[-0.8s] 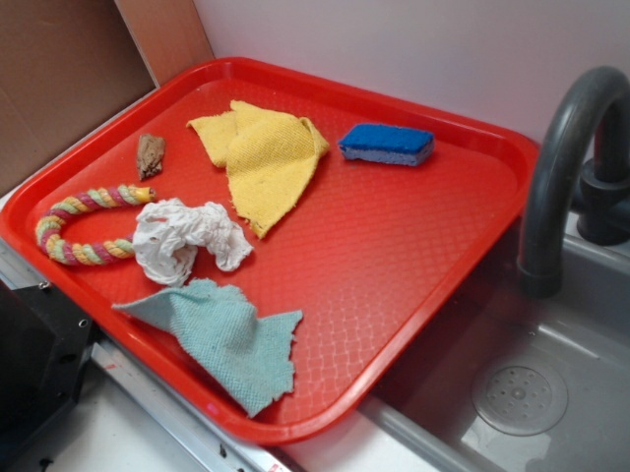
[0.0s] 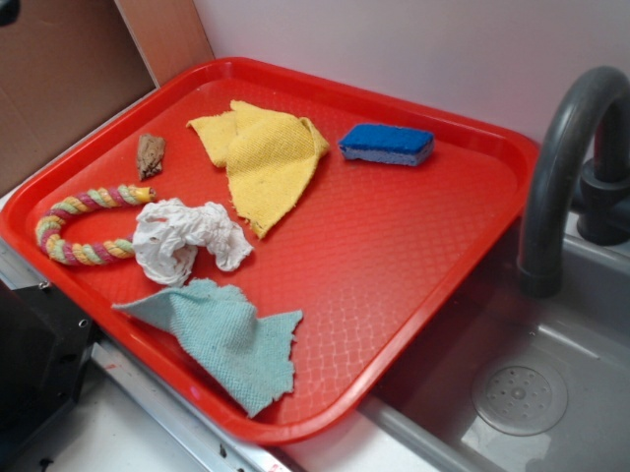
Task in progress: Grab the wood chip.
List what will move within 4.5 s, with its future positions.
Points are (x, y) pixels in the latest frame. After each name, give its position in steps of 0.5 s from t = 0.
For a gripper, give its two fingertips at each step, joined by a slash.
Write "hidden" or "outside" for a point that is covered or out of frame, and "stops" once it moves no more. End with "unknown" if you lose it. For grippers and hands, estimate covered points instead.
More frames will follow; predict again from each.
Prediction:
brown wood chip: (151, 156) (151, 156) (151, 156) (151, 156) (151, 156) (151, 156) (151, 156) (147, 145) (141, 125) (135, 105)
robot's right gripper: outside/(1, 2) outside/(34, 19) (16, 87)/(91, 50) (53, 104)/(125, 74) (83, 128)/(148, 101) (104, 145)/(165, 118) (123, 162)/(181, 134) (139, 170)/(185, 148) (148, 171)/(179, 155) (145, 134)/(179, 120)

